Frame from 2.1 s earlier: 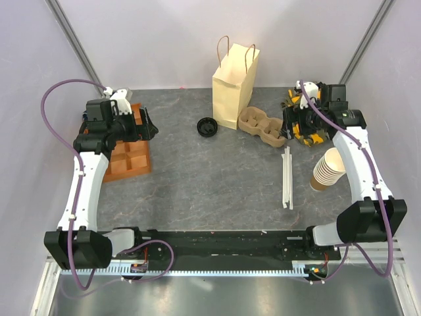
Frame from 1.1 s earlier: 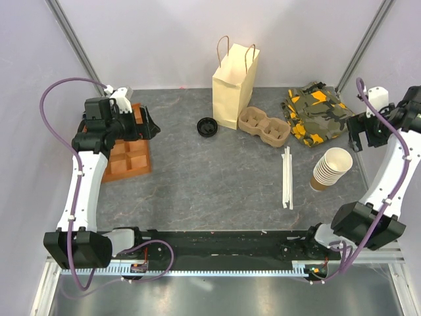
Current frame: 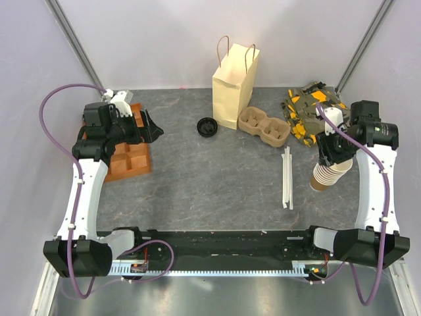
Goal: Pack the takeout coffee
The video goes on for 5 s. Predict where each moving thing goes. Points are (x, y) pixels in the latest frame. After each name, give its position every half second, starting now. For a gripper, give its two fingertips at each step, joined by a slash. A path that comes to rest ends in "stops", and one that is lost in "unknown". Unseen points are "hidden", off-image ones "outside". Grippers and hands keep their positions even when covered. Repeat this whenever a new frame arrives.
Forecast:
brown paper cup: (334, 165) (334, 165) (334, 164) (336, 162) (342, 154) (343, 140) (299, 139) (251, 166) hidden hidden hidden
robot's left gripper: (143, 131)/(162, 131) (143, 131)/(162, 131) (143, 131)/(162, 131) (145, 132)/(163, 131) (147, 133)/(165, 131) (147, 133)/(165, 131) (148, 133)/(166, 132) (147, 137)/(165, 136) (147, 140)/(165, 139) (147, 139)/(165, 138) (150, 137)/(167, 135)
robot's right gripper: (320, 163)/(328, 159) (323, 165)/(329, 163) (325, 166)/(329, 164) (327, 165)/(327, 165) (337, 152)/(337, 152) (343, 142)/(343, 142) (299, 138)/(299, 138) (251, 169)/(251, 169) (242, 186)/(243, 184) (250, 186)/(253, 170) (296, 200)/(295, 189)

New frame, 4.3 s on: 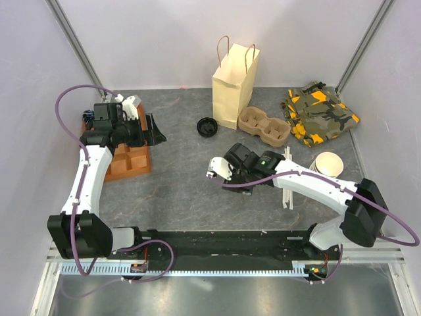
stack of paper cups: (324, 172) (327, 171) (330, 170) (333, 169) (344, 167) (349, 167) stops
robot's left gripper: (147, 140)/(165, 139) (148, 136)/(166, 135) (150, 135)/(167, 134) (151, 135)/(167, 133) (152, 136)/(168, 134) (154, 129)/(170, 128) (187, 126)/(198, 130) (203, 122)/(208, 127) (205, 129)/(208, 136) (204, 135)/(205, 139) (204, 136)/(205, 138)
robot's right gripper: (242, 189)/(245, 175) (274, 190)/(276, 174) (302, 195)/(301, 186) (313, 188)/(312, 181) (326, 183)/(325, 176) (307, 142)/(310, 131) (269, 147)/(277, 138) (262, 148)/(270, 142) stops

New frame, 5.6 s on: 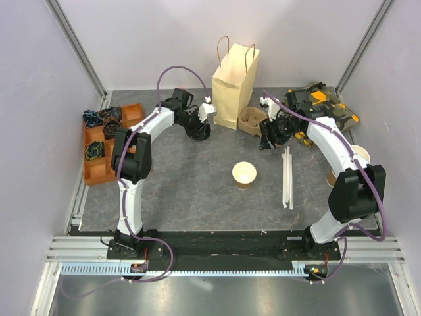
black cup lid: (201, 130) (201, 130) (200, 130) (198, 127) (197, 123) (195, 119) (200, 126) (212, 146) (222, 156) (228, 156) (241, 149)
black cup lid: (201, 131) (201, 131) (200, 130) (200, 132) (202, 138) (204, 143) stops
robot's left gripper: (203, 134)/(204, 138) (203, 133)/(204, 136) (203, 135)/(204, 137) (203, 136)/(203, 136) (201, 128)/(201, 128) (200, 126)/(200, 126) (196, 133)/(196, 133) (214, 171)/(214, 171) (226, 170)/(226, 170) (228, 172)/(228, 172) (189, 132)/(201, 142)
robot's right gripper: (260, 149)/(268, 143) (260, 149)/(268, 143) (260, 149)/(268, 143) (260, 149)/(268, 143) (257, 148)/(265, 143) (254, 143)/(262, 139) (249, 143)/(256, 138) (240, 146)/(248, 141) (235, 156)/(241, 155) (236, 155)/(236, 155) (251, 145)/(251, 145)

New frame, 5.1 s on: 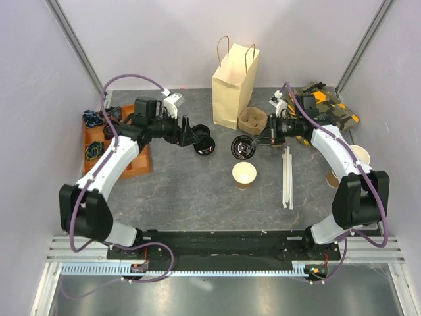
black cup lid: (243, 147) (244, 146) (246, 145) (246, 145) (246, 145) (247, 145) (247, 145) (247, 145) (246, 151) (243, 162) (240, 180)
black cup lid: (205, 145) (205, 145) (205, 145) (204, 141) (203, 134) (202, 131) stops
robot's left gripper: (187, 135)/(199, 140) (190, 149)/(195, 148) (190, 147)/(196, 146) (194, 147)/(197, 146) (196, 142)/(197, 142) (193, 127)/(194, 127) (192, 135)/(193, 135) (190, 132)/(192, 132) (179, 125)/(196, 123) (191, 127)/(201, 155) (228, 176)/(223, 189)
robot's right gripper: (253, 144)/(253, 144) (256, 142)/(256, 142) (257, 141)/(257, 141) (257, 142)/(257, 142) (257, 142)/(257, 142) (258, 142)/(258, 142) (258, 142)/(258, 142) (258, 142)/(258, 142) (256, 141)/(256, 141) (254, 160)/(254, 160) (251, 175)/(251, 175)

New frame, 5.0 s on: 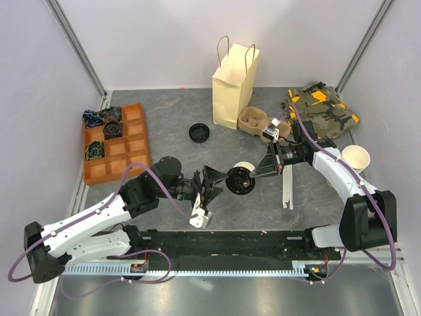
black cup lid: (240, 180) (238, 182) (234, 172) (229, 151) (231, 154) (232, 154) (233, 153) (234, 152) (235, 152) (243, 158) (249, 167)
robot's left gripper: (228, 176)/(223, 189) (233, 183)/(230, 187) (235, 178)/(234, 181) (224, 153)/(225, 154) (229, 153)/(230, 152) (231, 152)/(232, 152) (232, 151)/(232, 150) (232, 150)/(232, 149) (232, 150)/(232, 149) (216, 151)/(221, 147) (183, 136)/(199, 138)
robot's right gripper: (251, 175)/(251, 175) (248, 177)/(248, 177) (257, 141)/(258, 144) (272, 131)/(280, 125) (256, 145)/(261, 139) (247, 155)/(251, 150) (242, 150)/(247, 147) (241, 149)/(244, 146) (241, 148)/(241, 148) (252, 151)/(252, 151) (254, 163)/(254, 163)

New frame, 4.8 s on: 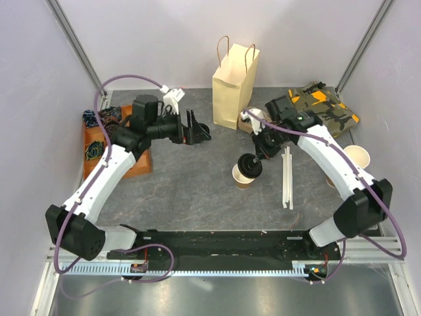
brown paper cup: (244, 175) (244, 175) (244, 175) (244, 175) (244, 175) (244, 176) (244, 176) (242, 175) (239, 172) (235, 168) (233, 167)
black cup lid: (250, 166) (247, 169) (244, 169) (244, 170) (244, 171) (243, 173) (244, 173) (242, 172) (239, 168) (235, 165) (233, 163)
robot's left gripper: (195, 135)/(210, 137) (171, 143)/(187, 141) (165, 145)/(176, 136) stops
robot's right gripper: (257, 159)/(257, 159) (252, 160)/(252, 160) (248, 160)/(248, 160) (249, 162)/(249, 162) (248, 163)/(248, 163) (249, 164)/(249, 164) (249, 164)/(249, 164) (249, 165)/(249, 165) (244, 160)/(244, 160) (239, 155)/(239, 155) (233, 151)/(237, 146)

